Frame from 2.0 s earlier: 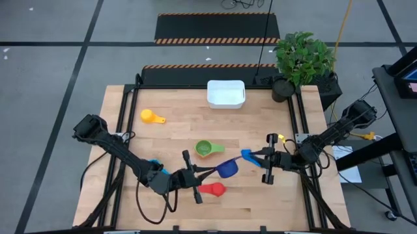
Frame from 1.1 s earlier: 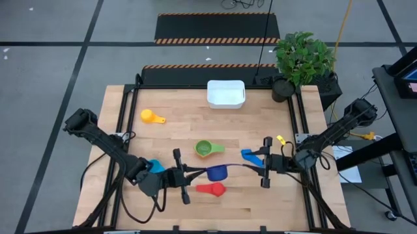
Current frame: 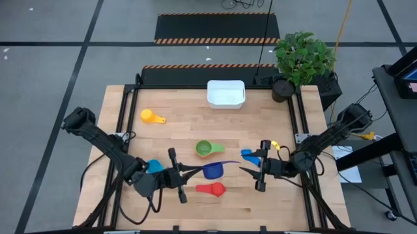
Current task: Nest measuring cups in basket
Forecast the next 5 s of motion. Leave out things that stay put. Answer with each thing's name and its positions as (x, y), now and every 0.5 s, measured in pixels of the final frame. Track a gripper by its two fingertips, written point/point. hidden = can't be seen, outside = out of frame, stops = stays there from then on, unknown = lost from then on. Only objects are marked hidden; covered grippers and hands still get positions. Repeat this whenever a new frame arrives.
dark blue measuring cup: (214, 170) (216, 170) (216, 170) (216, 169) (211, 162) (207, 152) (205, 146) stops
robot's left gripper: (203, 167)/(203, 167) (204, 167)/(204, 167) (204, 167)/(204, 168) (196, 162)/(199, 170) (180, 165)/(183, 176) (179, 165)/(181, 173) (180, 162)/(182, 170) stops
robot's right gripper: (240, 166)/(241, 156) (233, 165)/(235, 154) (233, 162)/(234, 158) (233, 160)/(233, 160) (231, 152)/(231, 152) (220, 143)/(220, 143) (215, 138)/(215, 138) (214, 139)/(214, 139) (215, 141)/(215, 138) (217, 146)/(217, 140) (220, 144)/(220, 137)

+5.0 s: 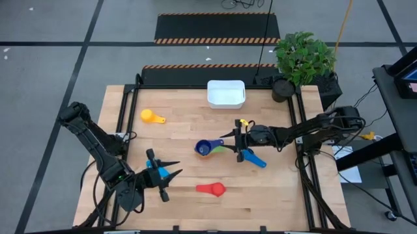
robot's left gripper: (181, 161)/(183, 168) (185, 156)/(188, 163) (187, 155)/(189, 162) (186, 159)/(188, 166) (186, 159)/(188, 166) (186, 158)/(188, 166) (185, 147)/(187, 154) (182, 130)/(185, 135) (174, 122)/(178, 126) (167, 124)/(172, 128) (159, 118)/(167, 125)
robot's right gripper: (220, 144)/(220, 137) (220, 149)/(220, 135) (216, 151)/(215, 137) (216, 152)/(215, 140) (216, 150)/(216, 144) (216, 153)/(216, 145) (222, 155)/(221, 144) (230, 155)/(229, 143) (236, 162)/(235, 150) (240, 166)/(240, 154) (241, 166)/(240, 154)

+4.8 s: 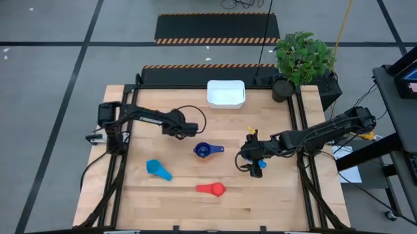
yellow measuring cup: hidden (151, 118) (151, 118) (152, 118) (158, 118) (176, 123) (195, 132) (205, 138) (208, 148) (209, 151) (211, 154)
robot's left gripper: (161, 119)/(168, 125) (158, 117)/(165, 123) (159, 118)/(164, 121) (163, 118)/(163, 118) (166, 120)/(166, 121) (179, 128)/(179, 128) (200, 138)/(200, 138) (204, 144)/(204, 144) (203, 156)/(203, 156) (205, 158)/(205, 158) (206, 161)/(206, 161)
robot's right gripper: (241, 166)/(240, 154) (241, 167)/(240, 155) (241, 167)/(241, 155) (241, 167)/(241, 155) (239, 165)/(238, 153) (233, 157)/(233, 145) (225, 153)/(227, 140) (215, 169)/(214, 155) (210, 168)/(210, 153) (209, 168)/(209, 154) (206, 164)/(207, 152)

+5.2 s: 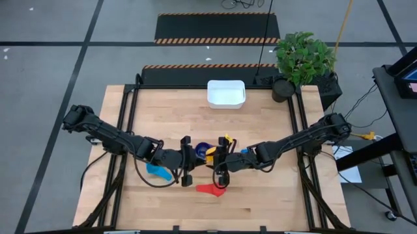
yellow measuring cup: (211, 155) (213, 157) (229, 159) (230, 156) (232, 162) (233, 164) (232, 164) (232, 164) (222, 159) (208, 161) (207, 172)
robot's left gripper: (206, 162)/(206, 162) (208, 162)/(208, 164) (205, 150)/(208, 165) (208, 151)/(210, 164) (217, 161)/(219, 174) (221, 163)/(222, 175) (224, 163)/(226, 172) (224, 167)/(225, 170) (214, 165)/(214, 165) (195, 170)/(195, 170) (196, 175)/(195, 176)
robot's right gripper: (206, 164)/(207, 155) (208, 163)/(208, 163) (224, 165)/(224, 165) (234, 161)/(234, 161) (242, 168)/(242, 168) (243, 168)/(243, 168) (242, 168)/(242, 168) (242, 168)/(242, 168) (241, 163)/(240, 156) (238, 166)/(237, 150) (233, 175)/(228, 161)

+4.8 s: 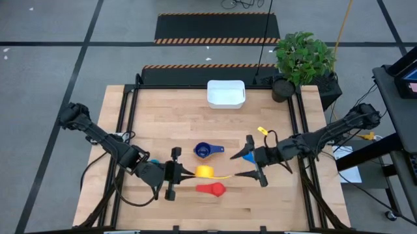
yellow measuring cup: (207, 172) (208, 171) (208, 168) (208, 161) (209, 154) (208, 150) stops
robot's left gripper: (195, 176)/(195, 176) (196, 175)/(195, 176) (198, 170)/(198, 170) (198, 170)/(198, 172) (190, 160)/(191, 172) (186, 156)/(188, 170) (188, 150)/(191, 163) (191, 144)/(194, 157) stops
robot's right gripper: (234, 173)/(231, 158) (232, 179)/(227, 165) (231, 176)/(227, 167) (227, 166)/(227, 166) (226, 163)/(226, 162) (227, 149)/(227, 149) (221, 151)/(221, 151) (218, 153)/(218, 153) (218, 151)/(218, 151) (218, 148)/(218, 145) (218, 146)/(219, 140)

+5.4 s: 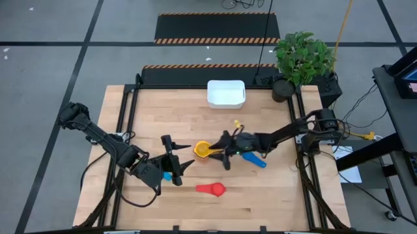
robot's left gripper: (192, 145)/(195, 159) (189, 151)/(192, 165) (187, 158)/(190, 173) (186, 160)/(189, 174) (187, 159)/(189, 173) (185, 159)/(187, 174) (183, 160)/(186, 174) (182, 159)/(185, 173) (182, 158)/(184, 171) (183, 153)/(186, 167) (181, 153)/(185, 166)
robot's right gripper: (208, 156)/(208, 149) (203, 146)/(203, 145) (202, 147)/(202, 147) (205, 144)/(205, 144) (204, 143)/(204, 143) (208, 147)/(208, 147) (219, 150)/(219, 143) (217, 156)/(216, 140) (217, 157)/(217, 144) (217, 154)/(217, 147) (220, 153)/(219, 144)

